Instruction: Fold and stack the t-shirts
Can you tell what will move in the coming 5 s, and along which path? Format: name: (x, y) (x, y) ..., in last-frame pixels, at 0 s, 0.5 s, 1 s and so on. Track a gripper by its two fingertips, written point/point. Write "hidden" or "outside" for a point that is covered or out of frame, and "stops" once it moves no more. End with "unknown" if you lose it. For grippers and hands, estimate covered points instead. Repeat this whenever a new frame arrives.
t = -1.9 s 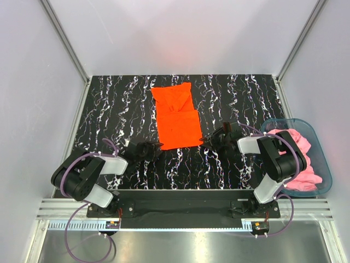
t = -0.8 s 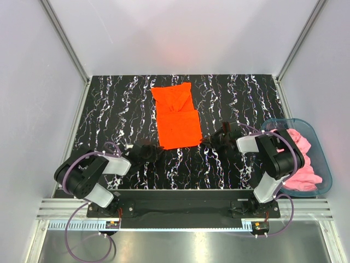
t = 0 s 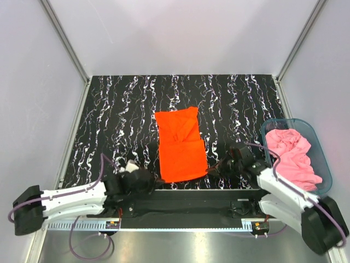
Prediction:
orange t-shirt: (181, 146) (182, 150) (179, 138) (177, 128) (178, 126) (180, 126) (180, 136) (180, 150) (181, 144) (180, 138) (180, 138)
robot's left gripper: (163, 180)/(163, 180) (166, 178)/(166, 178) (153, 134)/(153, 134) (158, 109)/(158, 109) (160, 109)/(160, 109) (152, 128)/(152, 128) (153, 148)/(153, 148) (155, 141)/(155, 141) (163, 121)/(163, 121) (160, 116)/(163, 114) (166, 111)/(168, 109)
robot's right gripper: (207, 171)/(207, 171) (210, 177)/(210, 177) (199, 135)/(199, 135) (199, 118)/(199, 118) (200, 121)/(200, 121) (199, 138)/(199, 138) (203, 155)/(203, 155) (205, 151)/(205, 151) (205, 130)/(205, 130) (208, 121)/(211, 126) (199, 117)/(200, 118)

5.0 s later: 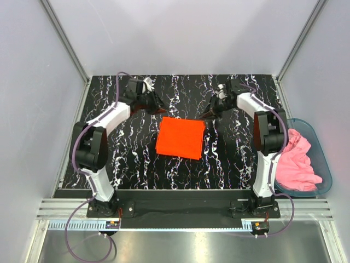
orange t-shirt: (180, 138) (180, 138) (180, 139) (180, 139) (180, 139) (180, 139) (180, 139) (180, 140) (180, 140) (164, 133) (134, 113)
robot's left gripper: (166, 111)/(169, 109) (168, 121)/(169, 120) (168, 118)/(170, 117) (166, 148)/(168, 148) (178, 143)/(180, 142) (179, 146)/(182, 145) (158, 118)/(168, 116) (161, 125)/(171, 124) (168, 128)/(168, 128) (147, 126)/(147, 126) (120, 101)/(120, 101)
robot's right gripper: (199, 117)/(200, 118) (199, 123)/(200, 124) (196, 118)/(200, 121) (184, 154)/(186, 156) (186, 141)/(188, 143) (190, 127)/(192, 130) (197, 124)/(203, 131) (206, 135)/(214, 142) (207, 136)/(214, 143) (206, 140)/(213, 147) (204, 133)/(212, 141)

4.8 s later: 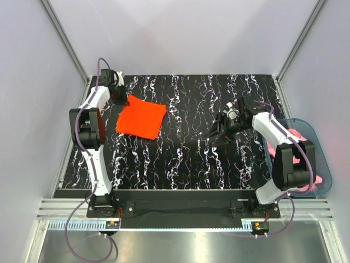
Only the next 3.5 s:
orange t-shirt: (141, 118) (120, 102) (114, 95) (111, 90) (109, 88) stops
robot's left gripper: (128, 105)/(128, 105) (103, 94)/(103, 94) (99, 85)/(99, 85) (96, 79)/(96, 79) (92, 76)/(92, 76) (80, 76)/(96, 74) (148, 87)/(166, 86) (158, 152)/(169, 149)
robot's right gripper: (205, 137)/(212, 145) (203, 127)/(212, 135) (202, 121)/(211, 129) (205, 118)/(213, 126) (208, 116)/(216, 125) (209, 122)/(217, 131) (217, 138)/(229, 147) (217, 157)/(228, 166)

